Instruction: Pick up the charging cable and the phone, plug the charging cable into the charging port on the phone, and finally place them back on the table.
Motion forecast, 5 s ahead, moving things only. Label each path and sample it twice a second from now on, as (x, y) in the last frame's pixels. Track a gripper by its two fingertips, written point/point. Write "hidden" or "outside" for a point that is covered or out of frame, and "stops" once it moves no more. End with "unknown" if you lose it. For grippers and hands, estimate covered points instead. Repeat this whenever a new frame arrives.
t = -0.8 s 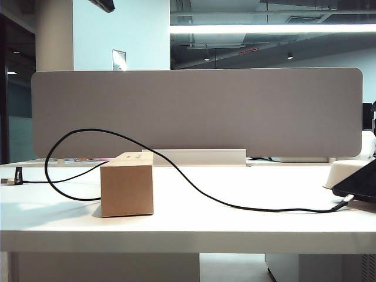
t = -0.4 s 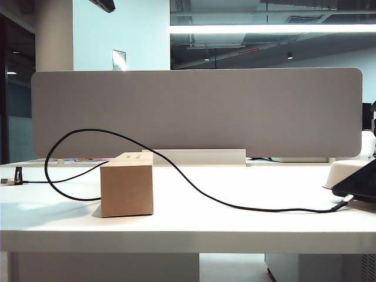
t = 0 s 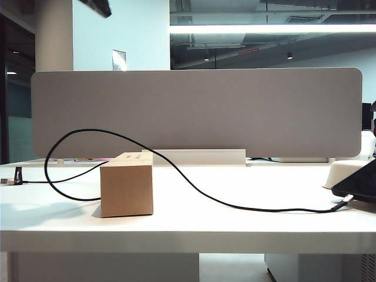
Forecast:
robot's left gripper: (105, 12)/(105, 12) (71, 55)/(71, 55) (15, 66)/(15, 66) outside outside outside outside outside outside outside outside

